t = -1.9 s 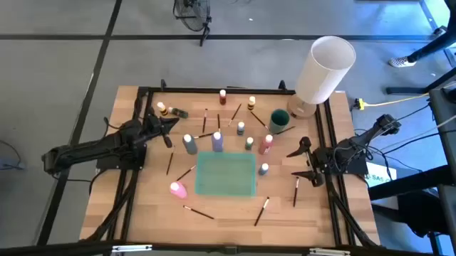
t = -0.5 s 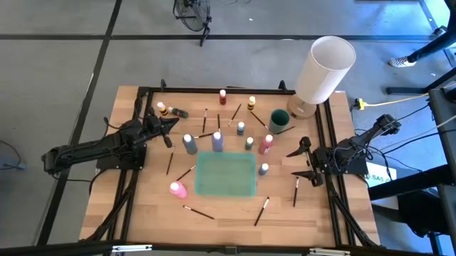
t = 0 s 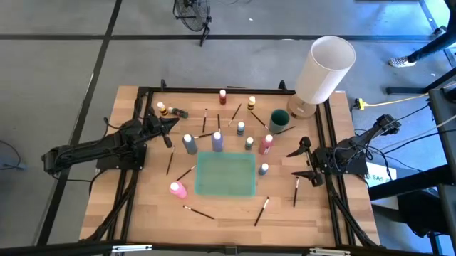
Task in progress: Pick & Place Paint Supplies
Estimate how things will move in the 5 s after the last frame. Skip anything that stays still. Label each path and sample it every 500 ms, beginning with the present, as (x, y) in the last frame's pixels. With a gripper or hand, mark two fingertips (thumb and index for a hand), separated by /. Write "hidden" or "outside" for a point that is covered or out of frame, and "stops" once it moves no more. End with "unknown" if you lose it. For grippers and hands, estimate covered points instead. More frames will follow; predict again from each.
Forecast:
robot's left gripper: (180, 119)/(180, 119) (180, 119)/(180, 119) (180, 119)/(180, 119) (180, 119)/(180, 119) (180, 119)/(180, 119) (180, 119)/(180, 119) (182, 123)/(182, 123) (181, 119)/(182, 124) (172, 105)/(175, 116) (160, 97)/(166, 106) (150, 104)/(159, 110)
robot's right gripper: (291, 173)/(287, 157) (294, 176)/(287, 161) (295, 176)/(289, 159) (297, 177)/(290, 160) (297, 169)/(292, 152) (291, 152)/(291, 137) (289, 154)/(289, 139) (285, 153)/(287, 139) (285, 154)/(286, 139) (285, 158)/(285, 142) (285, 159)/(285, 142)

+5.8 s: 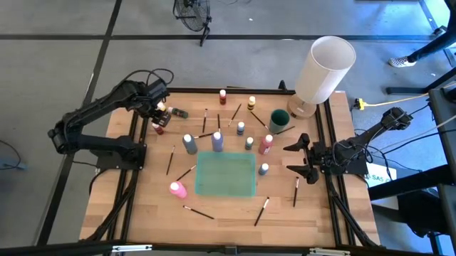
robot's left gripper: (150, 115)/(158, 120) (149, 122)/(157, 126) (149, 119)/(157, 123) (161, 99)/(168, 105) (167, 89)/(170, 98) (178, 101)/(176, 109) stops

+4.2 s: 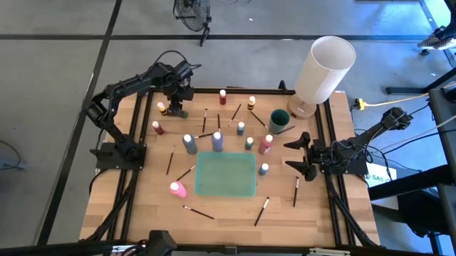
hand on the left: (138, 251)/(133, 248) (137, 250)/(131, 247) (136, 250)/(130, 248) (137, 250)/(131, 248) (143, 247)/(145, 239) (145, 247)/(148, 237) (143, 246)/(148, 235) (141, 246)/(147, 236) stops
robot's left gripper: (182, 103)/(181, 110) (182, 103)/(181, 110) (180, 101)/(179, 112) (181, 100)/(181, 112) (182, 100)/(180, 113) (181, 106)/(179, 118) (182, 106)/(180, 118) (179, 111)/(177, 122) (179, 113)/(177, 120) (180, 106)/(179, 111) (179, 98)/(179, 102)

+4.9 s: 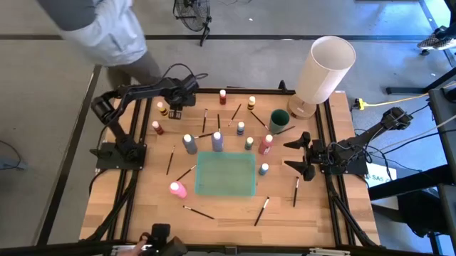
dark green paint bottle: hidden hidden (192, 87) (207, 106) (226, 124) (228, 131) (229, 138) (230, 143) stops
hand on the right: outside outside (162, 9)/(168, 12) (137, 39)/(139, 44) (108, 77)/(104, 85) outside outside outside outside outside outside
robot's left gripper: (178, 100)/(178, 104) (189, 90)/(190, 96) (197, 77)/(198, 84) (221, 109)/(219, 115) (233, 124)/(230, 131) (233, 136)/(230, 143) (233, 142)/(229, 149) (238, 142)/(235, 149) stops
robot's right gripper: (284, 161)/(284, 145) (284, 162)/(283, 145) (287, 164)/(285, 145) (281, 166)/(283, 144) (255, 152)/(265, 133) (240, 159)/(246, 138) (232, 157)/(238, 135) (232, 158)/(237, 139) (236, 158)/(241, 141) (236, 155)/(241, 141) (235, 152)/(240, 138)

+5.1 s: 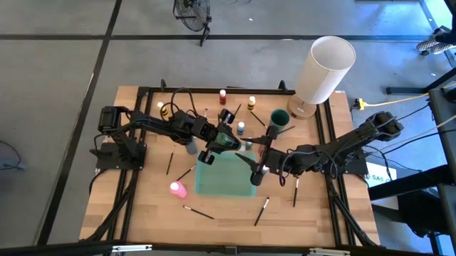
dark green paint bottle: (231, 143) (231, 142) (231, 142) (235, 143) (243, 151) (255, 169) (255, 171) (254, 169) (250, 161) (246, 157) (245, 156)
robot's left gripper: (238, 142)/(235, 149) (238, 142)/(235, 148) (239, 141)/(234, 151) (238, 137)/(231, 150) (232, 128)/(223, 137) (214, 122)/(205, 128) (202, 137)/(197, 140) (200, 118)/(200, 118) (192, 118)/(192, 118) stops
robot's right gripper: (235, 152)/(240, 138) (236, 149)/(239, 141) (236, 149)/(239, 142) (238, 149)/(241, 142) (251, 156)/(255, 150) (263, 175)/(264, 169) (262, 176)/(262, 170) (262, 171)/(262, 165) (258, 167)/(258, 162) (252, 166)/(253, 161) (252, 165)/(253, 160)

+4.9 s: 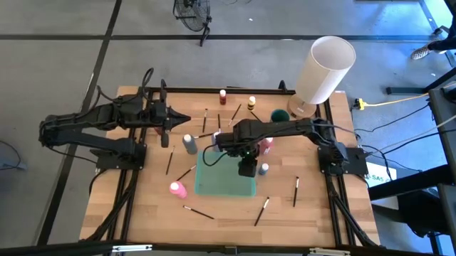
dark green paint bottle: (245, 156) (245, 159) (245, 162) (246, 165) (247, 168) (249, 170) (250, 171) (251, 171) (250, 171) (248, 171) (246, 171)
robot's left gripper: (191, 119)/(191, 119) (196, 121)/(196, 121) (196, 121)/(196, 121) (196, 130)/(196, 130) (194, 132)/(194, 132) (194, 136)/(194, 136) stops
robot's right gripper: (252, 164)/(253, 159) (252, 167)/(253, 161) (252, 169)/(253, 164) (252, 174)/(253, 169) (252, 174)/(254, 169) (254, 176)/(255, 171) (256, 178)/(258, 173) (256, 177)/(258, 172) (256, 177)/(258, 172) (253, 178)/(256, 172) (247, 176)/(249, 168)

